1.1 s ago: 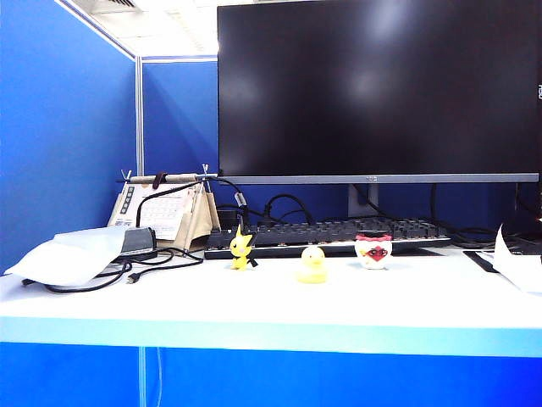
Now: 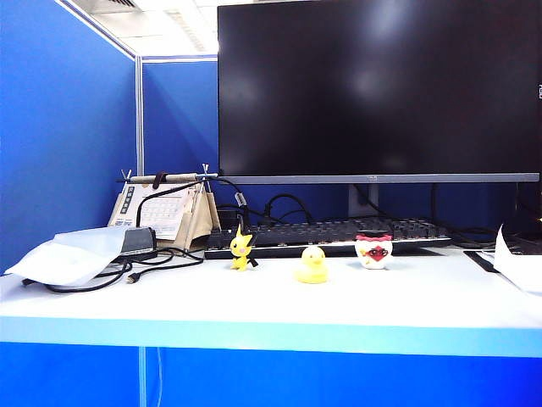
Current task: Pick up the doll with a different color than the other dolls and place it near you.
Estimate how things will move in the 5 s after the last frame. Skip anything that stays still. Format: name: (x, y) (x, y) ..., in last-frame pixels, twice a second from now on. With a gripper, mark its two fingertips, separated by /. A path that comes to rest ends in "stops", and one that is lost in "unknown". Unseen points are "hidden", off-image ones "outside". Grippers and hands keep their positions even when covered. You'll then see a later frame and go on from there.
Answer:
white and pink doll with glasses and black cap: (373, 250) (373, 250) (373, 250) (373, 250) (373, 250) (373, 250) (373, 250) (373, 250) (374, 250) (376, 249) (371, 218)
robot's right gripper: outside (470, 55)/(521, 73) (358, 127)/(413, 146) (344, 158)/(397, 175) (350, 215)/(404, 222) (347, 223)/(398, 229) (359, 259)/(411, 265) (350, 259)/(399, 265) (350, 259)/(395, 264) (359, 260)/(387, 264) (353, 214)/(380, 219)

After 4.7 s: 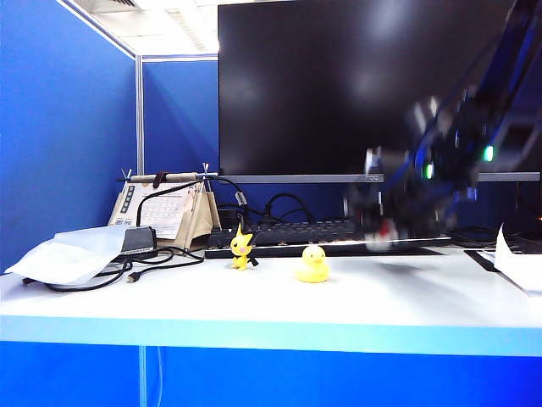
white and pink doll with glasses and black cap: (378, 231) (365, 206) (354, 197) (343, 212) (349, 254) (350, 273) (342, 279) (352, 280) stops
robot's right gripper: (358, 238)/(386, 242) (343, 213)/(368, 219) (329, 181)/(351, 195) (307, 217)/(330, 234) (327, 279)/(354, 293) (317, 292)/(342, 303) (301, 278)/(345, 302) (301, 263)/(346, 291) (295, 209)/(338, 237) (357, 102)/(359, 103) (503, 206)/(504, 206)

